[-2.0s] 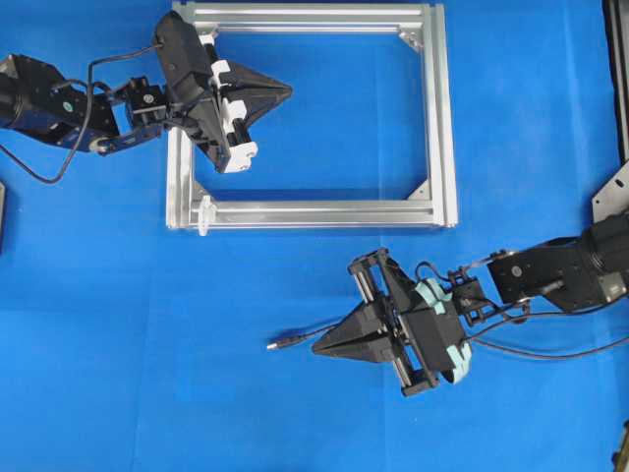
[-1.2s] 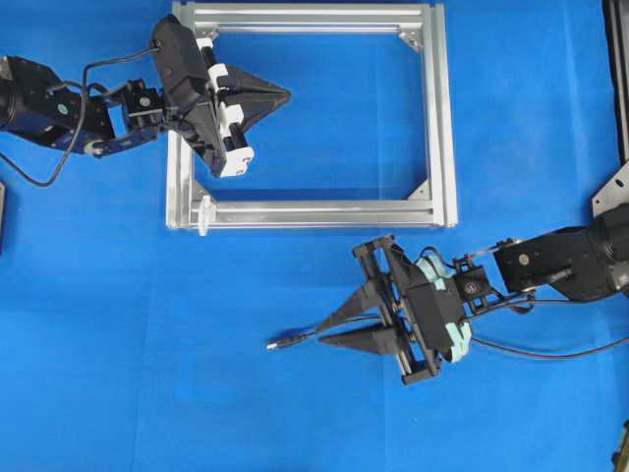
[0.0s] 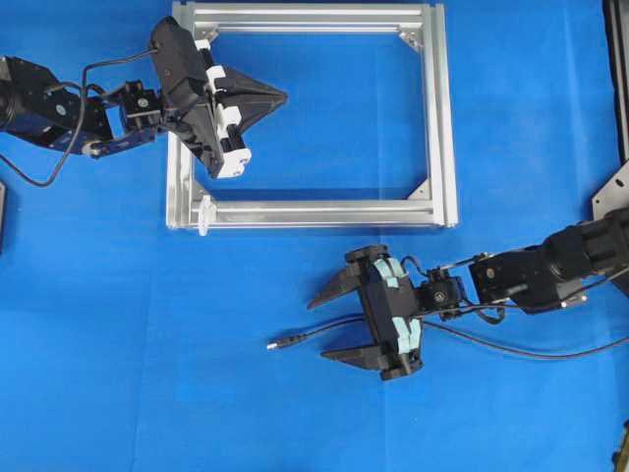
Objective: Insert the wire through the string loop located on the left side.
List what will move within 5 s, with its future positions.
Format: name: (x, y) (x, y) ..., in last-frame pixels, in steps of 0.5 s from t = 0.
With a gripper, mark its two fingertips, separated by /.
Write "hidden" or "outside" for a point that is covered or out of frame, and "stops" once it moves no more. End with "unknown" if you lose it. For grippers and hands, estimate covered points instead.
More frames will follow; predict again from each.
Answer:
black wire with plug: (450, 332) (450, 332) (448, 333) (447, 331) (448, 327) (448, 327) (448, 327) (448, 294) (451, 264) (446, 257) (432, 254)
robot's right gripper: (324, 362)/(312, 307) (317, 343)/(313, 328) (315, 337)/(315, 336) (315, 336)/(315, 334) (322, 333)/(322, 331) (322, 333)/(322, 331) (322, 333)/(322, 331) (319, 297)/(319, 296) (320, 218)/(320, 217) (314, 210)/(314, 209) (274, 209)/(274, 208)

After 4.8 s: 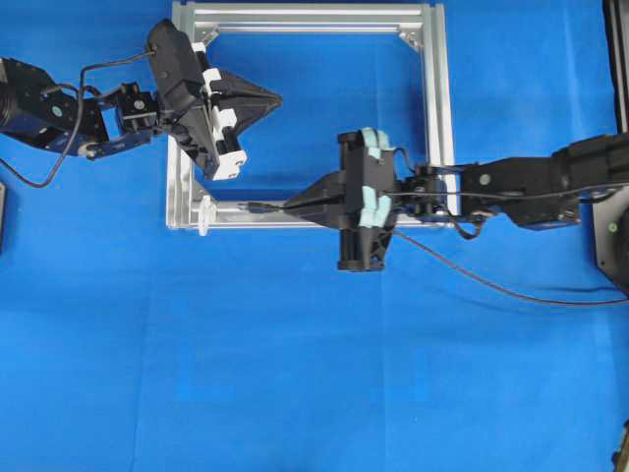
black wire with plug: (434, 255) (428, 254) (422, 253) (419, 253) (419, 254) (412, 256) (398, 260) stops
robot's left gripper: (279, 99)/(281, 102) (280, 99)/(281, 102) (280, 99)/(281, 103) (279, 98)/(281, 102) (279, 99)/(281, 102) (279, 99)/(281, 102) (280, 99)/(281, 102) (277, 100)/(278, 103) (208, 108)/(210, 112) (162, 108)/(164, 112) (172, 194)/(173, 198)
robot's right gripper: (286, 210)/(286, 209) (259, 210)/(259, 209) (257, 210)/(257, 209) (257, 210)/(257, 209) (258, 211)/(258, 210) (251, 211)/(251, 209) (213, 210)/(213, 209) stops

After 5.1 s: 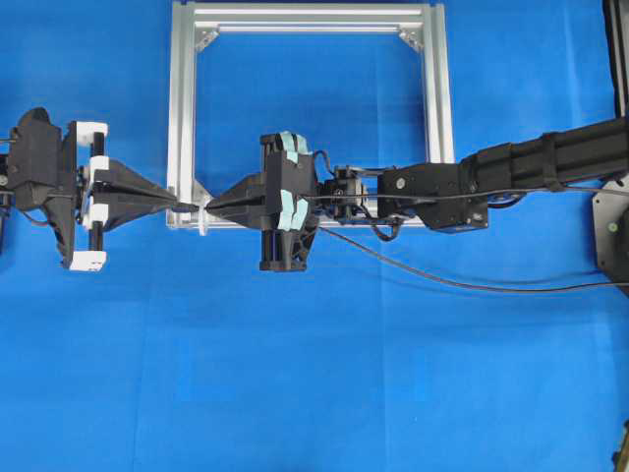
black wire with plug: (394, 263) (394, 263) (394, 263) (394, 263) (394, 263) (394, 263) (394, 263) (394, 264) (392, 266) (385, 268) (379, 269)
robot's left gripper: (172, 200)/(172, 204) (172, 198)/(172, 209) (174, 174)/(173, 239) (197, 189)/(197, 250) (197, 190)/(197, 250) (197, 190)/(198, 250) (198, 195)/(198, 246) (195, 211)/(195, 217) (193, 211)/(193, 218) (193, 211)/(193, 218) (175, 210)/(175, 217)
robot's right gripper: (209, 210)/(210, 209) (210, 209)/(210, 208) (210, 210)/(210, 209) (210, 210)/(210, 209) (210, 210)/(210, 209) (210, 210)/(210, 209) (211, 210)/(211, 209) (211, 210)/(211, 209) (214, 212)/(214, 211) (213, 239)/(219, 186) (214, 243)/(221, 181)

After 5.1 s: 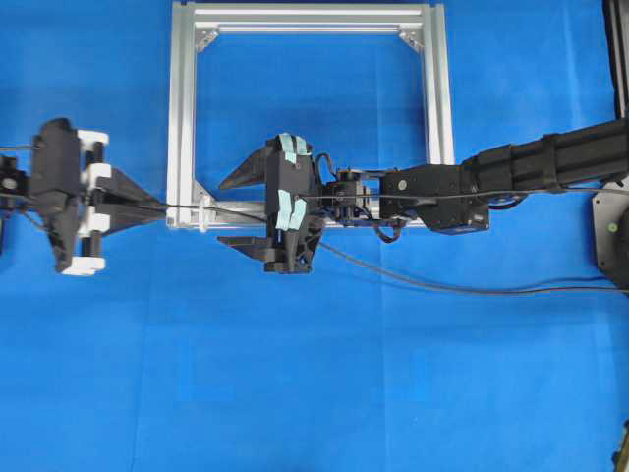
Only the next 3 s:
black wire with plug: (377, 269) (353, 272) (330, 271) (328, 268) (325, 271) (330, 269) (332, 267)
robot's left gripper: (163, 208)/(163, 215) (116, 201)/(116, 208) (73, 180)/(73, 188) (68, 178)/(67, 186) (69, 163)/(67, 197) (70, 147)/(67, 214) (70, 147)/(66, 214)
robot's right gripper: (214, 244)/(222, 181) (216, 244)/(223, 181) (215, 244)/(223, 181) (216, 242)/(223, 180) (215, 242)/(223, 180) (216, 242)/(224, 180) (207, 230)/(215, 161)

